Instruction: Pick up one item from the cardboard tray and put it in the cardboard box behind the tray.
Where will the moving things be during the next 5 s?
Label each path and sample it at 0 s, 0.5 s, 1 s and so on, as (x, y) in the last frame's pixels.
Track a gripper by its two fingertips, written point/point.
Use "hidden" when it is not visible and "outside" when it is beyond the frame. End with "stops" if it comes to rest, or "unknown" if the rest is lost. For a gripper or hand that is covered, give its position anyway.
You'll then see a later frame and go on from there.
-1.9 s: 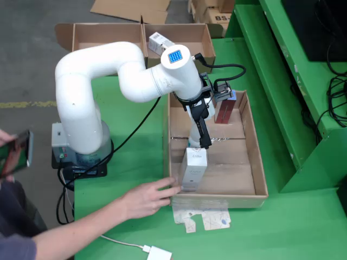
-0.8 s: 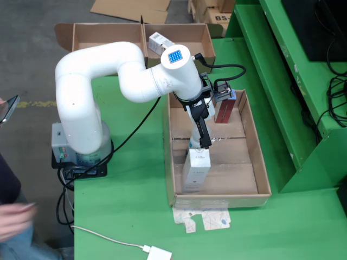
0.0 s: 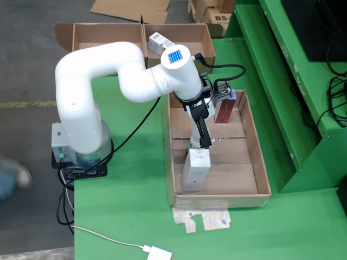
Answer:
black two-finger gripper: (206, 147)/(201, 113) (206, 147)/(201, 113) (206, 147)/(201, 113) (206, 147)/(201, 113) (206, 147)/(201, 113) (206, 147)/(201, 113) (206, 147)/(201, 113) (207, 148)/(201, 113) (209, 158)/(204, 123) (209, 174)/(205, 138) (209, 179)/(206, 143)

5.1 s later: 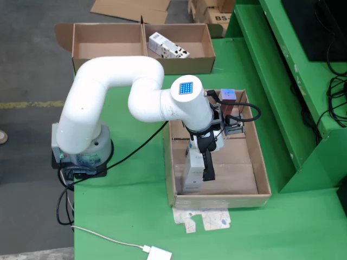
black two-finger gripper: (209, 180)/(206, 143) (208, 180)/(206, 143) (207, 180)/(205, 143) (206, 181)/(205, 144) (205, 181)/(204, 145) (206, 181)/(204, 145) (208, 176)/(206, 149) (208, 174)/(206, 155) stops

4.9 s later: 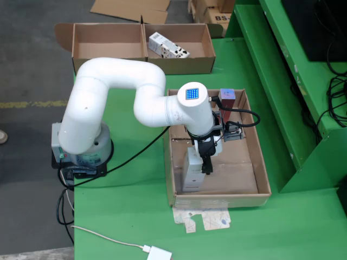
tall white d'Alba carton: (195, 170) (190, 164) (195, 154) (197, 148) (209, 140) (242, 119) (258, 87) (243, 52) (222, 32) (205, 29) (190, 30)
black two-finger gripper: (207, 173)/(205, 155) (202, 166)/(201, 148) (207, 155)/(205, 137) (210, 147)/(208, 130) (222, 136)/(219, 119) (252, 110)/(247, 94) (280, 67)/(273, 51) (267, 33)/(261, 12) (245, 18)/(236, 1) (229, 17)/(215, 2) (213, 18)/(196, 5)

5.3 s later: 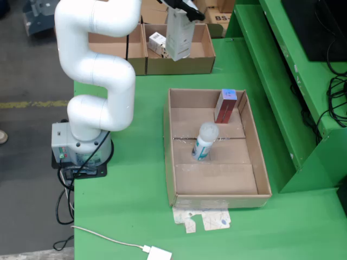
tall white d'Alba carton: (181, 30) (162, 40) (145, 33) (130, 13) (110, 0) (115, 0) (119, 17) (112, 24) (104, 22) (106, 30) (111, 42)
black two-finger gripper: (203, 18)/(184, 7) (179, 23)/(160, 13) outside outside outside outside (127, 4)/(104, 3) (119, 2)/(96, 3) (110, 1)/(88, 3) (112, 12)/(91, 14) (117, 27)/(97, 27)

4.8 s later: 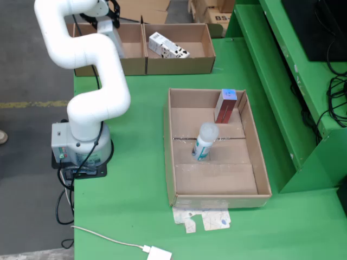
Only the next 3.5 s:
black two-finger gripper: (117, 27)/(97, 27) (117, 27)/(97, 27) (117, 27)/(97, 27) (118, 26)/(96, 27) (123, 22)/(91, 27) (126, 20)/(87, 26) stops

